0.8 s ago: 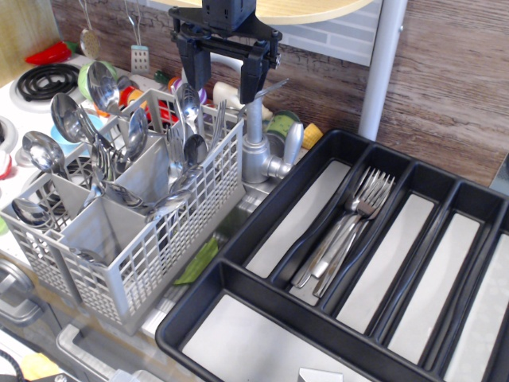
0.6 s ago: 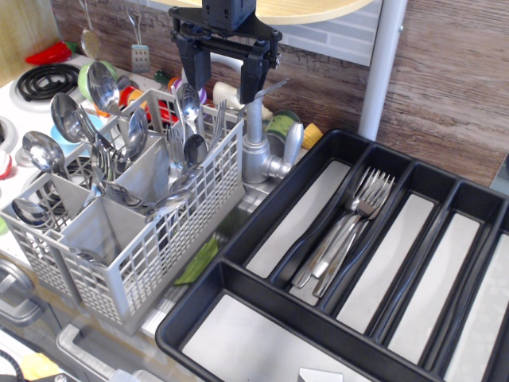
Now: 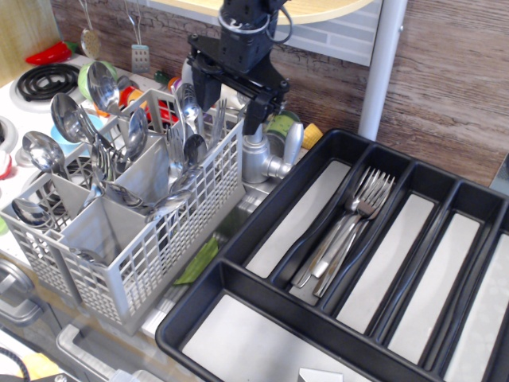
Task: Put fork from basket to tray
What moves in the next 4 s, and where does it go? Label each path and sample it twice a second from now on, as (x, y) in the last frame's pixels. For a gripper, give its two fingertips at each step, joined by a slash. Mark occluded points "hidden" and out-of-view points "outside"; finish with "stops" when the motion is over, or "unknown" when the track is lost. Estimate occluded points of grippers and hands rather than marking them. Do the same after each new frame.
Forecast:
silver fork: (205, 158) (208, 152) (220, 121) (233, 91) (246, 60) (278, 100) (310, 139) (343, 177) (377, 211)
black robot gripper: (204, 110)/(249, 135) (207, 119)/(239, 135) outside outside outside outside outside (340, 108)/(354, 106) (332, 123)/(370, 117)

